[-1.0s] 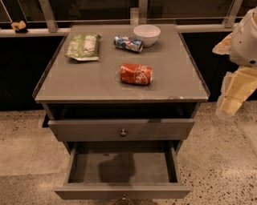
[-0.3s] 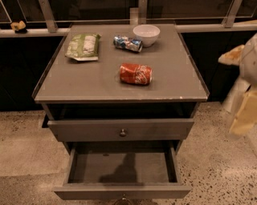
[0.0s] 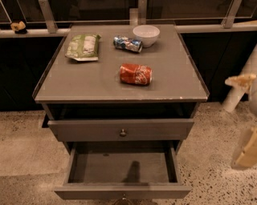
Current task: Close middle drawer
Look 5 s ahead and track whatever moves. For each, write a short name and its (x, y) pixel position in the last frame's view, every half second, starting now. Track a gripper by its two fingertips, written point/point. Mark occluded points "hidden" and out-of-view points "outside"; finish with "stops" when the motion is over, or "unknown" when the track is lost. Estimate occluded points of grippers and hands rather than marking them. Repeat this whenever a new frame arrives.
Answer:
robot gripper: (226, 82)/(237, 167) (224, 116)/(225, 195) (216, 138)/(211, 203) (210, 142)/(204, 203) (205, 147)/(200, 203) (204, 165)/(199, 203) (204, 183)/(199, 203) (202, 187)/(195, 203) (195, 195)/(188, 203) (188, 197)/(180, 203) (180, 199)/(172, 203)

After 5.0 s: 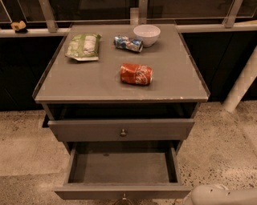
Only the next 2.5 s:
gray drawer with metal knob: (123, 170) (123, 168) (123, 158) (123, 149) (123, 147) (123, 145)
robot gripper: (180, 199)/(172, 203) (175, 191)/(166, 203) (174, 177)/(163, 203) (174, 166)/(162, 200) (172, 163)/(160, 196) (171, 161)/(159, 194)

